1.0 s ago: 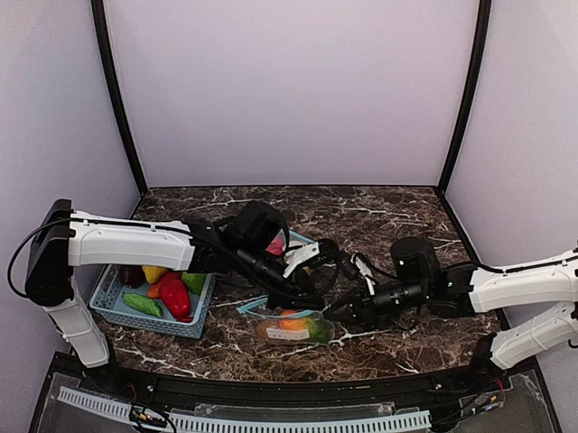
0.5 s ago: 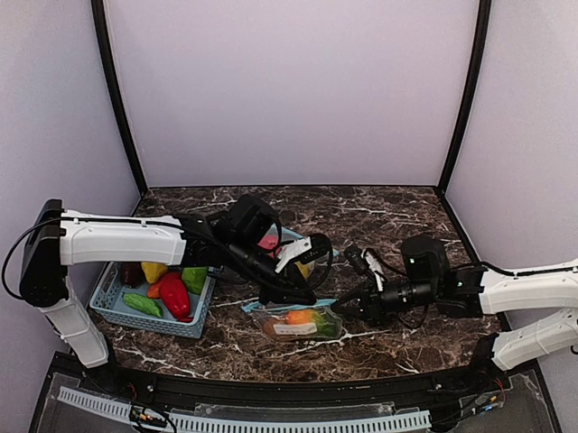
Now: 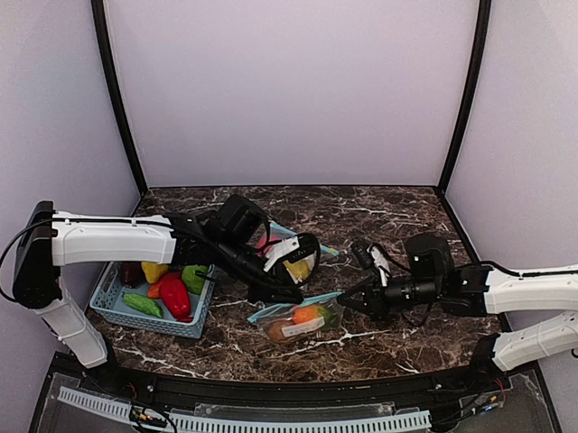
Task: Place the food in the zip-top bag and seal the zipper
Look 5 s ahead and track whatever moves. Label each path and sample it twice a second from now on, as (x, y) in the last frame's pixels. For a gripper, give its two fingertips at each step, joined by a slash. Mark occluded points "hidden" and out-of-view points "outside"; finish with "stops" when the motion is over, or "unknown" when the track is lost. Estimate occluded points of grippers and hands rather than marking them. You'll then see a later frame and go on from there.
zip-top bag with mango and potato: (300, 318) (303, 315) (307, 313) (304, 321) (303, 326) (301, 331) (301, 333) (303, 334) (309, 334) (314, 333) (338, 319)
robot's left gripper: (299, 298)/(300, 300) (291, 299)/(292, 301) (283, 299)/(283, 301) (281, 308)/(282, 310) (282, 316)/(282, 317) (281, 320)/(281, 321) (282, 320)/(283, 321) (281, 317)/(282, 319) (278, 317)/(278, 318) (277, 314)/(277, 317) (261, 255)/(272, 273)
robot's right gripper: (339, 298)/(339, 298) (345, 294)/(345, 294) (351, 289)/(351, 289) (335, 285)/(345, 269) (299, 318)/(304, 296) (288, 330)/(289, 314) (288, 330)/(289, 324) (289, 328)/(289, 327) (297, 327)/(297, 327) (300, 326)/(300, 326) (324, 301)/(324, 301)

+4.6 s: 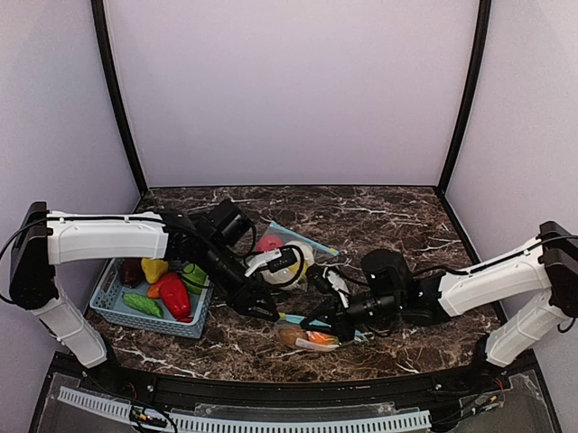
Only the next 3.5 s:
zip-top bag with mango and potato: (315, 332) (347, 315) (379, 297) (362, 308) (340, 326) (331, 331) stops
robot's left gripper: (274, 308)/(277, 318) (251, 246)/(265, 261) (222, 240)/(242, 249) (209, 239)/(231, 247) (205, 244)/(228, 251) (191, 237)/(215, 241) (145, 235)/(172, 232) (110, 223)/(142, 219)
robot's right gripper: (302, 324)/(302, 324) (339, 288)/(340, 288) (381, 271)/(382, 270) (346, 287)/(362, 281) (316, 303)/(336, 294) (322, 276)/(349, 268) (393, 258)/(421, 264) (430, 230)/(460, 234)

